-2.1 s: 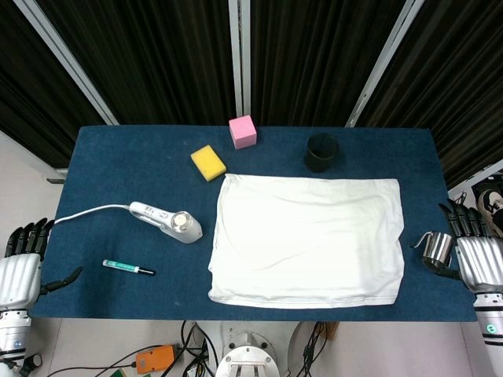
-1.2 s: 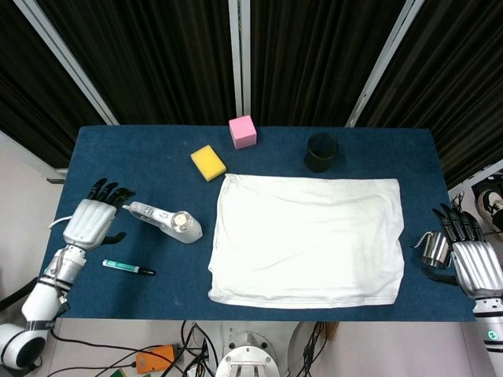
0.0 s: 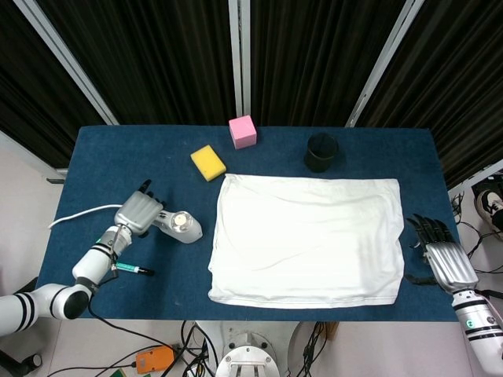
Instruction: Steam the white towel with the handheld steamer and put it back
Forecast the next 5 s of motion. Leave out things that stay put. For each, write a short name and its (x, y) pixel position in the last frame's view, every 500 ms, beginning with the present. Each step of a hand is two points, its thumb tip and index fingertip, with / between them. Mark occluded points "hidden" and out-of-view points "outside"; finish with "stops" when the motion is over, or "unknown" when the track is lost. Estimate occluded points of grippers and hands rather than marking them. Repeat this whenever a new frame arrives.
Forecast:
white handheld steamer: (169, 223) (169, 225) (168, 229) (168, 231) (169, 228) (207, 220) (246, 231) (254, 230) (241, 204) (231, 197) (246, 226)
left robot hand: (148, 233)/(165, 204) (150, 235)/(166, 210) (156, 236)/(166, 218) (158, 238)/(166, 222) (161, 235)/(165, 217) (196, 228)/(200, 209) (237, 235)/(244, 219) (248, 233)/(254, 221) (237, 208)/(240, 196) (227, 202)/(229, 189) (239, 230)/(243, 218)
right robot hand: (404, 276)/(406, 218) (406, 274)/(409, 218) (407, 273)/(411, 217) (405, 275)/(407, 218) (387, 283)/(379, 228) (364, 295)/(345, 249) (360, 295)/(343, 261) (360, 295)/(345, 266) (362, 293)/(347, 264) stops

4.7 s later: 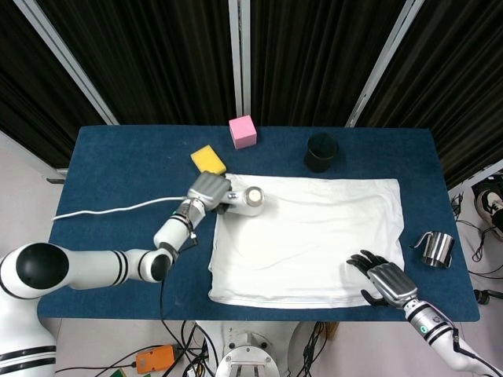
white handheld steamer: (232, 201) (255, 243) (235, 242) (206, 209) (212, 214) (237, 257) (231, 247) (222, 232) (197, 204) (171, 209) (167, 214)
left robot hand: (228, 206)/(230, 192) (246, 247)/(252, 235) (229, 244)/(234, 232) (203, 212)/(204, 200) (207, 218)/(211, 203) (229, 258)/(236, 247) (224, 249)/(230, 238) (216, 235)/(220, 223) (192, 209)/(193, 194) (167, 215)/(165, 197) (164, 219)/(160, 195)
right robot hand: (362, 291)/(347, 262) (361, 291)/(347, 262) (361, 291)/(346, 262) (362, 290)/(347, 260) (361, 289)/(346, 260) (362, 290)/(347, 261) (362, 289)/(347, 260) (363, 289)/(348, 259) (366, 285)/(352, 255) (377, 272)/(366, 239) (391, 262)/(382, 228)

